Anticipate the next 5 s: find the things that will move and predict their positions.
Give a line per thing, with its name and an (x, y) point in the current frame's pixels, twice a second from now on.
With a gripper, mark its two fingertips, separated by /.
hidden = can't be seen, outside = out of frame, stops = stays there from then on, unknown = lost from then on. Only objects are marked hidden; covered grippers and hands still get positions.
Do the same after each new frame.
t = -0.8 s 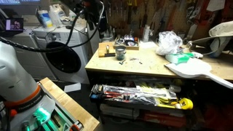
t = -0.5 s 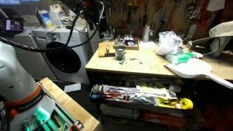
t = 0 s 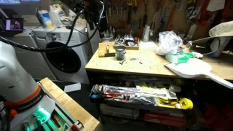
small clear plastic cup: (121, 50) (121, 50) (121, 50) (121, 50) (121, 50) (121, 50) (121, 50) (121, 50) (114, 38) (104, 34) (100, 32)
gripper: (102, 38)/(93, 31) (108, 42)/(100, 36) (112, 49)/(106, 43) (119, 50)/(114, 44) (122, 51)/(119, 45) (122, 53)/(120, 47) (123, 52)/(122, 49) (122, 51)/(122, 51) (118, 40)/(118, 40) (104, 33)/(103, 33) (103, 34)/(103, 34)

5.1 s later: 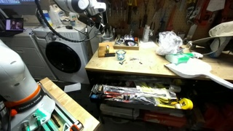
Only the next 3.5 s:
small clear plastic cup: (100, 32) (102, 34) (105, 37) (106, 39) stops
gripper: (103, 34)/(103, 33) (105, 36)/(105, 36) (108, 40)/(107, 40) (110, 42)/(110, 42) (114, 40)/(110, 40) (115, 33)/(106, 32) (115, 31)/(105, 31) (107, 25)/(97, 25)

